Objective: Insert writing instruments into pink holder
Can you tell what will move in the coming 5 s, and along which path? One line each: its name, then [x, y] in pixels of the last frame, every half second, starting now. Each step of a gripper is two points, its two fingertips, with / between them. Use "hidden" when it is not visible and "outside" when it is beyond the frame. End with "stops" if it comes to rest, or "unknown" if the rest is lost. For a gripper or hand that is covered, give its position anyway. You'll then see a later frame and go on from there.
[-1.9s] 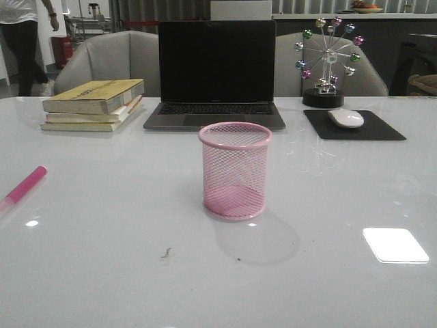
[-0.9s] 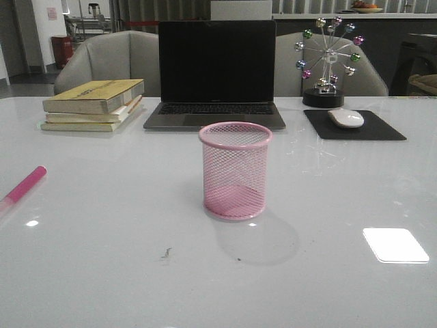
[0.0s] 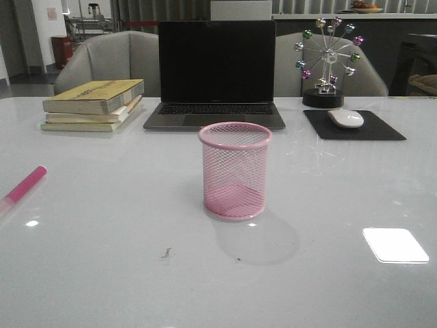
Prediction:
green highlighter pen: hidden hidden hidden hidden hidden hidden hidden [416, 57] [273, 7] [239, 96] [233, 148]
robot's right gripper: outside outside outside outside outside outside outside [407, 21]/[431, 22] outside [231, 74]/[251, 72] [219, 105]/[253, 100]

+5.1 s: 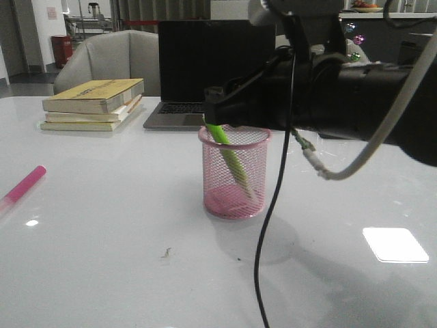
pink highlighter pen: [19, 191] [19, 191] [19, 191] [19, 191] [19, 191] [19, 191] [19, 191] [19, 191] [19, 191] [16, 192] [24, 145]
robot's left gripper: outside outside outside outside outside outside/[31, 166] [12, 176]/[52, 177] [16, 173]/[55, 174] [15, 182]/[55, 182] [26, 182]/[44, 182] [27, 143]/[41, 143]
robot's right gripper: [220, 101]/[255, 96] [282, 22]/[325, 22] outside outside stops

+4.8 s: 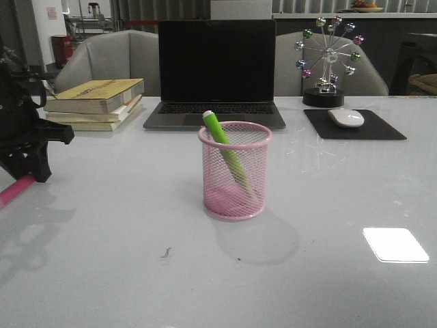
pink highlighter pen: [11, 193] [42, 81] [164, 71] [243, 79] [243, 135] [238, 156] stops
robot's left gripper: [28, 181]/[42, 181] [58, 61]/[72, 62] outside [256, 59]/[271, 59] [251, 74]/[276, 75] [249, 78]/[278, 79] outside outside stops

